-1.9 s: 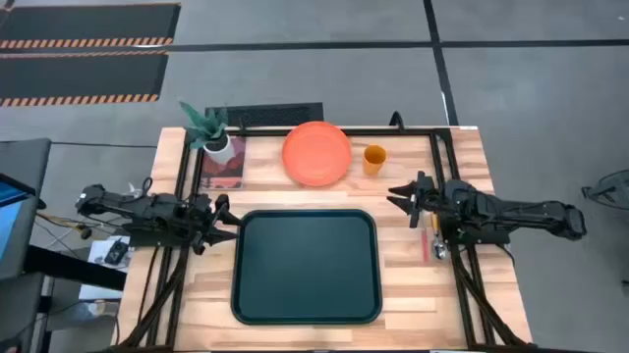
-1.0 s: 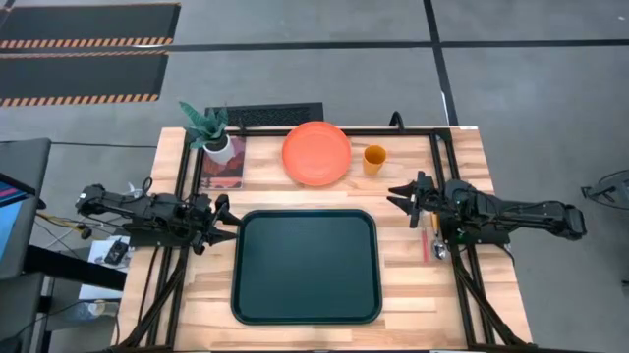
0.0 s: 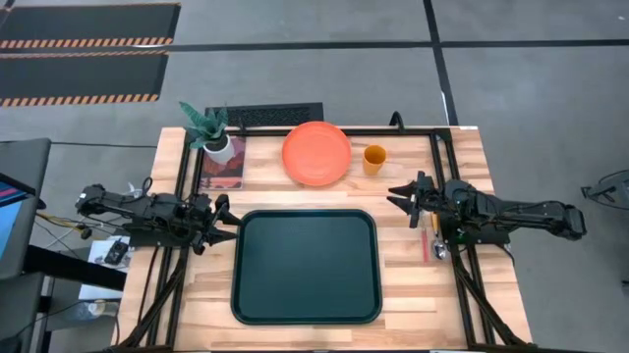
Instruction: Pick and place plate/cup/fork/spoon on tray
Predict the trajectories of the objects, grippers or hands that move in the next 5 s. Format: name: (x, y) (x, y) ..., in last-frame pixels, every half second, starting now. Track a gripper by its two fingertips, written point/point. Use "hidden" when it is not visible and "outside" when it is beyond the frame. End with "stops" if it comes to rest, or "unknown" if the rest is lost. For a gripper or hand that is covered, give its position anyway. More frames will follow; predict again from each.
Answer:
robot's left gripper: (244, 226)/(238, 237) (246, 212)/(242, 220) (235, 179)/(234, 178) (232, 177)/(227, 176) (227, 161)/(223, 162) (266, 161)/(273, 165) (301, 165)/(311, 170) (316, 153)/(325, 157) (347, 149)/(358, 153) (361, 150)/(374, 153) (357, 153)/(370, 156)
robot's right gripper: (387, 198)/(388, 190) (387, 198)/(388, 190) (387, 198)/(388, 190) (387, 194)/(388, 189) (392, 183)/(391, 181) (398, 150)/(405, 145) (391, 152)/(404, 149) (397, 154)/(409, 153) (409, 158)/(421, 157) (424, 167)/(436, 168) (429, 168)/(440, 168)

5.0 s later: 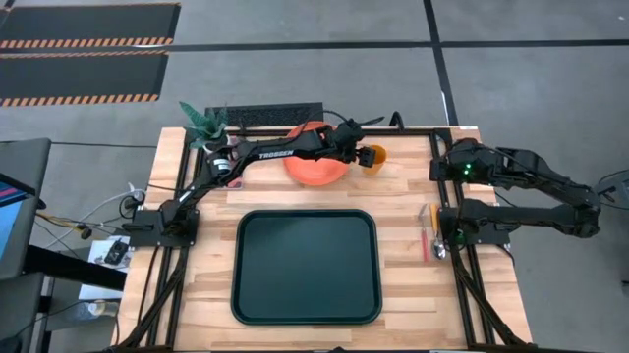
orange cup: (374, 160) (374, 160) (372, 161) (373, 166) (366, 177) (336, 192) (347, 213) (335, 223) (308, 224) (278, 224) (259, 223)
robot's left gripper: (357, 153)/(370, 156) (362, 152)/(369, 154) (361, 155)/(369, 157) (366, 156)/(366, 156) (360, 162)/(360, 162) (323, 171)/(323, 171) (348, 200)/(348, 200) (336, 206)/(336, 206) (278, 211)/(278, 211) (257, 213)/(257, 213) (253, 214)/(254, 214)

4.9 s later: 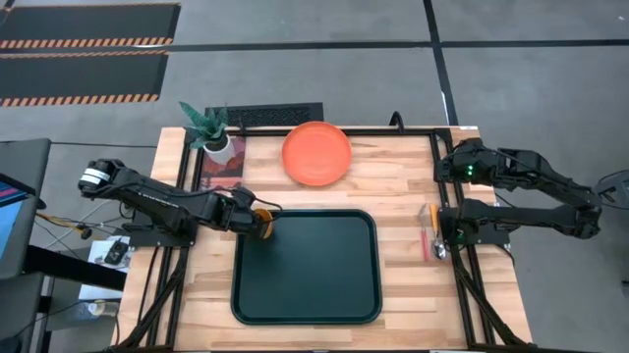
coral round plate: (316, 154) (316, 154) (316, 154) (316, 154) (316, 154) (316, 154) (316, 154) (316, 154) (320, 153) (337, 157) (342, 191)
robot's left gripper: (254, 214)/(254, 214) (250, 212)/(250, 212) (248, 212)/(254, 214) (251, 206)/(263, 211) (264, 194)/(276, 196) (280, 163)/(292, 162) (284, 167)/(296, 166) (281, 163)/(293, 161) (290, 169)/(296, 168) (302, 167)/(302, 167) (317, 174)/(317, 174)

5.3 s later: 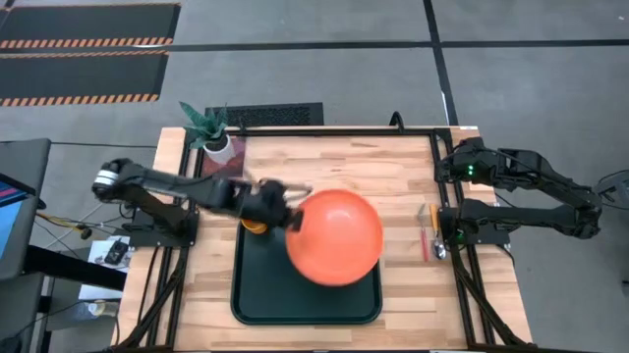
coral round plate: (334, 237) (290, 274) (275, 277) stops
robot's left gripper: (297, 219)/(297, 219) (249, 265)/(249, 265) (238, 271)/(238, 271) (240, 271)/(240, 271) (236, 271)/(239, 271) (235, 274)/(245, 274) (235, 268)/(246, 267) (227, 258)/(237, 258) (224, 244)/(234, 244) (225, 237)/(235, 239) (225, 238)/(234, 240)
robot's right gripper: (437, 165)/(450, 163) (437, 165)/(450, 163) (437, 165)/(450, 163) (437, 165)/(450, 163) (437, 165)/(450, 163) (433, 169)/(445, 167) (418, 207)/(429, 204) (402, 218)/(411, 216) (417, 234)/(426, 232) (420, 243)/(433, 241) (416, 248)/(421, 247)

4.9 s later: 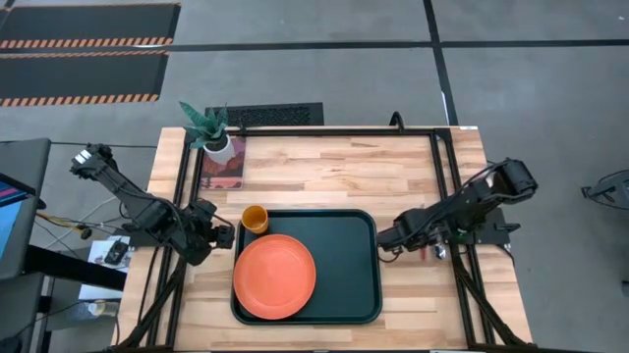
pink-handled fork: (422, 232) (416, 231) (392, 205) (364, 173) (360, 171) (356, 169) (352, 167) (352, 167) (351, 168) stops
robot's left gripper: (225, 237)/(235, 239) (229, 242)/(239, 242) (257, 210)/(261, 205) (278, 186)/(282, 180) (299, 182)/(303, 176) (315, 171)/(318, 163) (322, 166)/(323, 157) (325, 173)/(327, 168) (325, 176)/(328, 171) (326, 178)/(327, 175) (325, 179)/(325, 179)
robot's right gripper: (416, 248)/(424, 245) (415, 244)/(415, 244) (402, 213)/(402, 213) (379, 171)/(379, 170) (365, 162)/(365, 162) (364, 163)/(365, 162) (364, 163)/(365, 162) (364, 163)/(364, 162) (364, 164)/(364, 162) stops

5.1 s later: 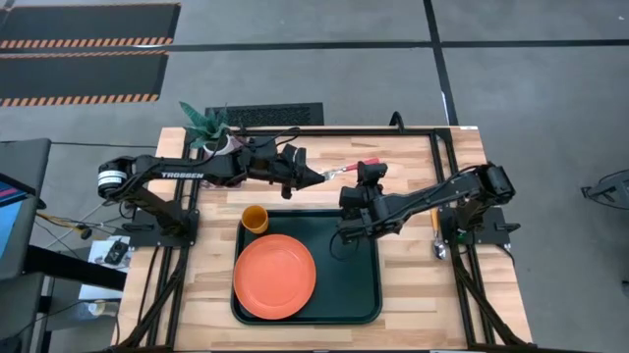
pink-handled fork: (346, 169) (340, 160) (334, 171) (328, 193) (342, 226) (338, 258) (330, 268) (331, 276) stops
robot's left gripper: (325, 179)/(325, 178) (319, 164)/(319, 164) (314, 174)/(314, 174) (306, 190)/(306, 190) (326, 209)/(326, 209) (332, 236)/(332, 236) (327, 247)/(327, 247) (326, 255)/(326, 255) (325, 259)/(325, 259) (325, 253)/(325, 253) (325, 250)/(324, 253)
robot's right gripper: (359, 167)/(360, 164) (356, 194)/(367, 182) (349, 245)/(356, 232) (393, 205)/(398, 193) (399, 202)/(405, 190) (398, 208)/(404, 197) stops

